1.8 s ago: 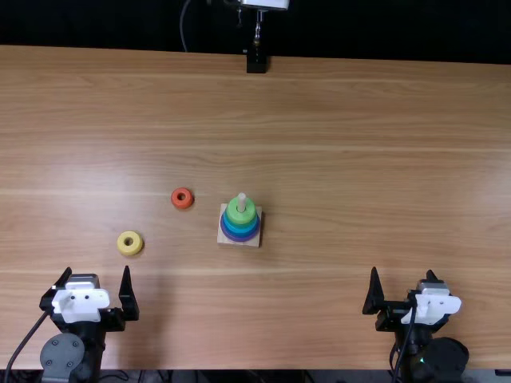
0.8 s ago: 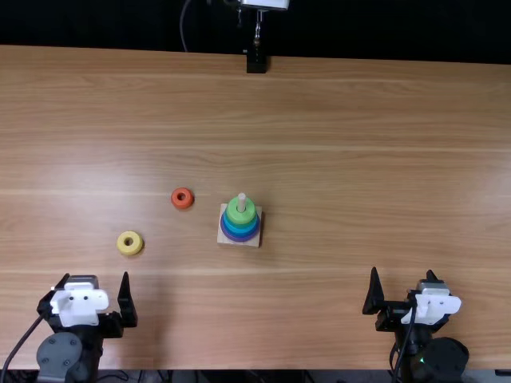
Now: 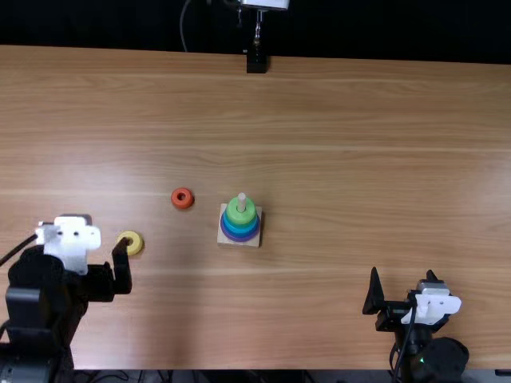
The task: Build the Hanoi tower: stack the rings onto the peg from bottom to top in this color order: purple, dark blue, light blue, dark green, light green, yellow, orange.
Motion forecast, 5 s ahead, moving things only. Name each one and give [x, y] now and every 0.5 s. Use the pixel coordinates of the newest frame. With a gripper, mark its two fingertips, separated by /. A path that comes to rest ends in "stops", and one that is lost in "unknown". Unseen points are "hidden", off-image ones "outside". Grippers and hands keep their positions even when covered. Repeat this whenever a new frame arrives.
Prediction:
yellow ring: [130, 243] [130, 243] [130, 243] hidden hidden hidden hidden hidden [118, 242] hidden [186, 188]
robot's left gripper: [62, 245]/[122, 245] [78, 228]/[133, 233] [85, 222]/[137, 227] [95, 231]/[146, 236] [102, 241]/[150, 245] [105, 246]/[152, 250] [109, 246]/[156, 250] [111, 237]/[142, 241] [109, 239]/[133, 241] [110, 220]/[135, 224] [151, 183]/[178, 189]

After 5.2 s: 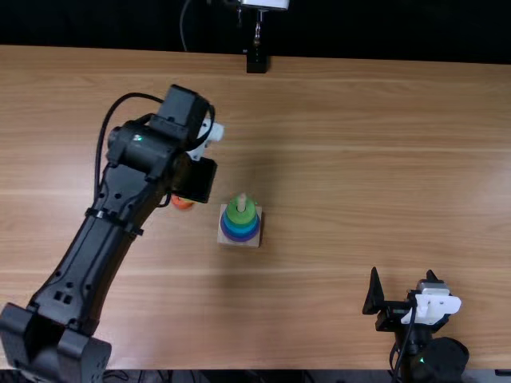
yellow ring: [186, 188] hidden [236, 192] [242, 197] [242, 202] [241, 207] stops
robot's left gripper: [173, 181]/[200, 188] [204, 178]/[232, 185] [223, 186]/[251, 192] [230, 189]/[257, 197] [229, 190]/[258, 198] [206, 178]/[251, 186] [165, 135]/[217, 138] [148, 172]/[198, 173] [146, 188]/[192, 199] [148, 195]/[192, 208] [149, 198]/[192, 212]

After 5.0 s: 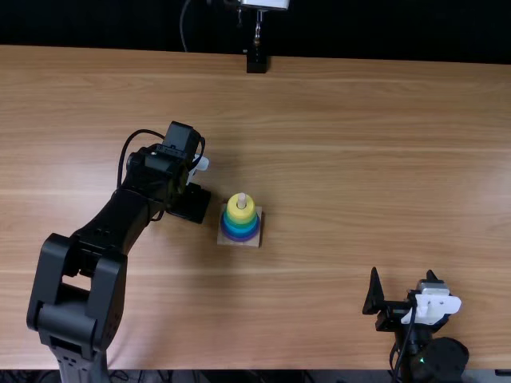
robot's left gripper: [149, 198]/[192, 212] [149, 200]/[192, 213] [150, 197]/[193, 210] [151, 192]/[195, 202] [155, 192]/[184, 198] [159, 191]/[171, 194] [158, 190]/[166, 192] [127, 200]/[160, 206] [125, 196]/[167, 203] [136, 194]/[181, 200] [129, 194]/[175, 198]

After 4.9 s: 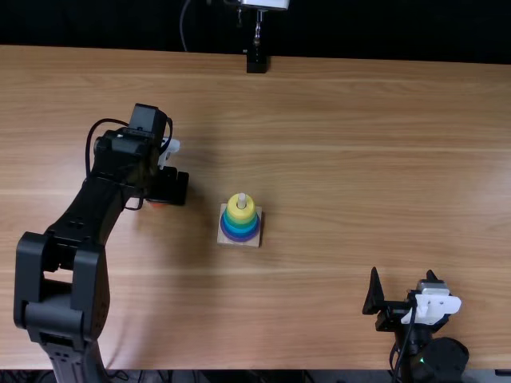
orange ring: [157, 195] [157, 195] hidden [158, 197] [158, 197] [156, 197] [153, 196] [151, 195] [145, 195] [146, 193] [152, 190]
robot's left gripper: [130, 194]/[176, 198] [129, 195]/[175, 200] [130, 199]/[175, 203] [138, 188]/[172, 191] [139, 189]/[168, 192] [130, 192]/[170, 196] [127, 196]/[170, 200] [138, 197]/[159, 199] [131, 206]/[153, 208] [126, 194]/[150, 196] [159, 186]/[184, 188]

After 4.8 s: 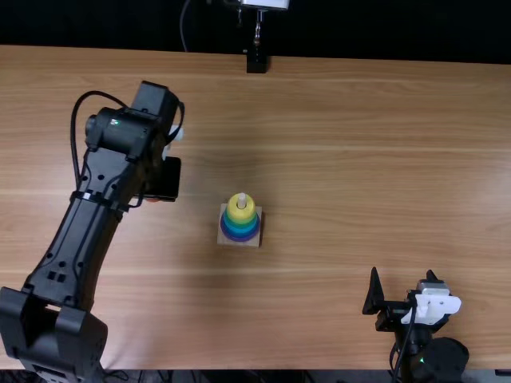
orange ring: [152, 190] hidden hidden hidden hidden hidden hidden [241, 203] stops
robot's left gripper: [137, 192]/[162, 194] [186, 183]/[212, 185] [205, 190]/[231, 192] [219, 192]/[245, 194] [223, 194]/[249, 197] [225, 197]/[250, 200] [221, 197]/[257, 202] [191, 174]/[241, 174] [100, 141]/[155, 131] [75, 211]/[131, 203] [79, 260]/[133, 261]

